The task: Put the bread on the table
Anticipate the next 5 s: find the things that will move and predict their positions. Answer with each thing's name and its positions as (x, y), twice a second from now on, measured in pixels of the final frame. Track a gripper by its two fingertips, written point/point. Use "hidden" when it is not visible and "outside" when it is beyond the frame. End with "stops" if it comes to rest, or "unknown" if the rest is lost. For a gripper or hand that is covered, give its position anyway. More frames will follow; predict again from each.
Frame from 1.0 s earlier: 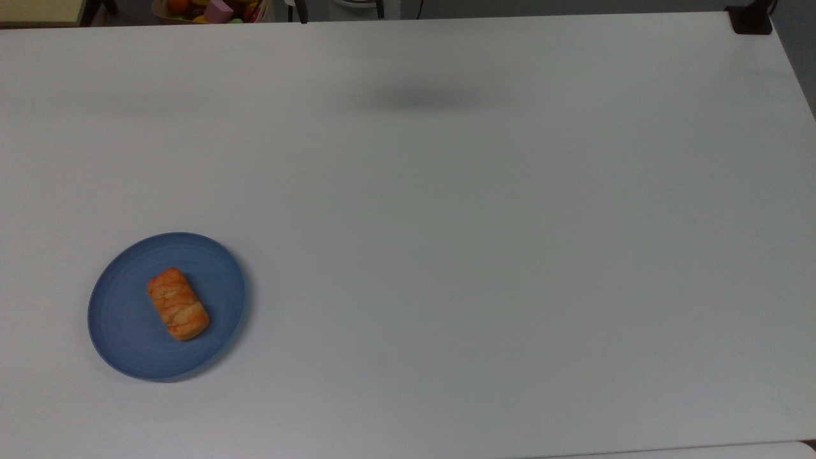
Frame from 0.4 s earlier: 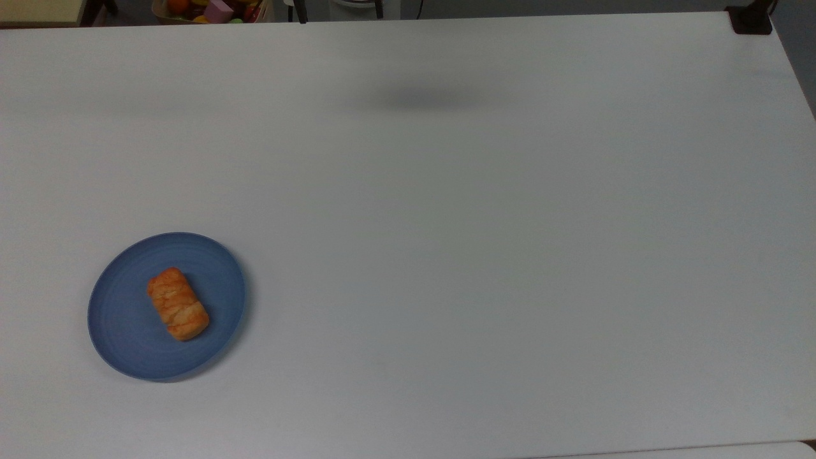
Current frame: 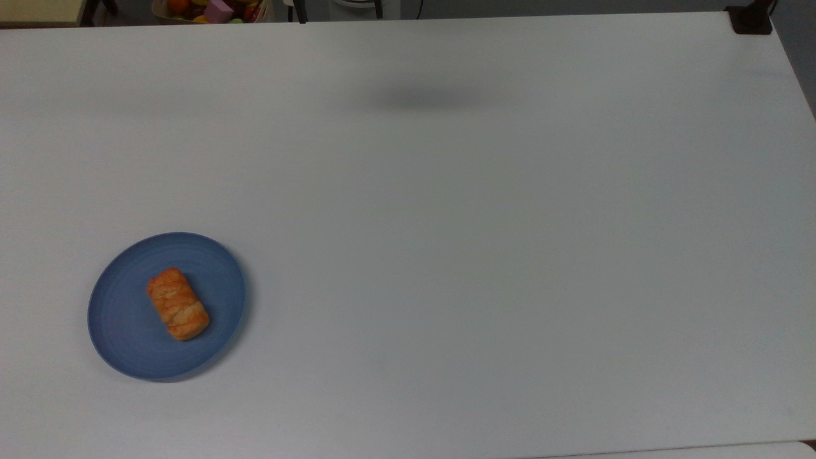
golden bread roll: (179, 303) (179, 303) (179, 303) (179, 303) (179, 303) (179, 303) (179, 303) (179, 304) (179, 306) (174, 289) (166, 212)
gripper: (307, 22)/(376, 17) (308, 38)/(375, 25) (265, 82)/(331, 65) (189, 172)/(261, 158) (139, 236)/(211, 230) (143, 283)/(210, 279) (151, 299)/(212, 295) (158, 304)/(205, 301) (177, 306)/(185, 305) (168, 302)/(176, 301) (154, 221)/(161, 221)

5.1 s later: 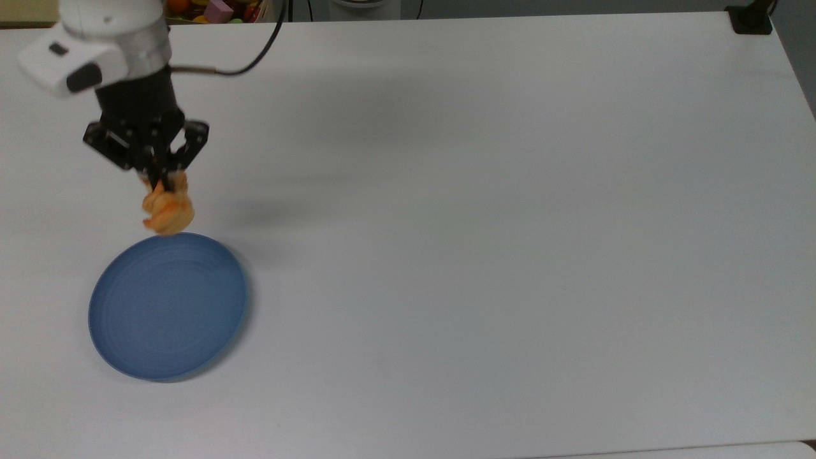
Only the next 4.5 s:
golden bread roll: (165, 194) (220, 92) (303, 59) (334, 89) (356, 121) (360, 125) (353, 122) stops
gripper: (160, 194)/(167, 194) (220, 83)/(226, 83) (302, 60)/(307, 60) (342, 95)/(347, 95) (359, 127)/(364, 127) (361, 129)/(377, 128) (354, 117)/(391, 118) (340, 65)/(400, 67) outside (322, 5)/outside

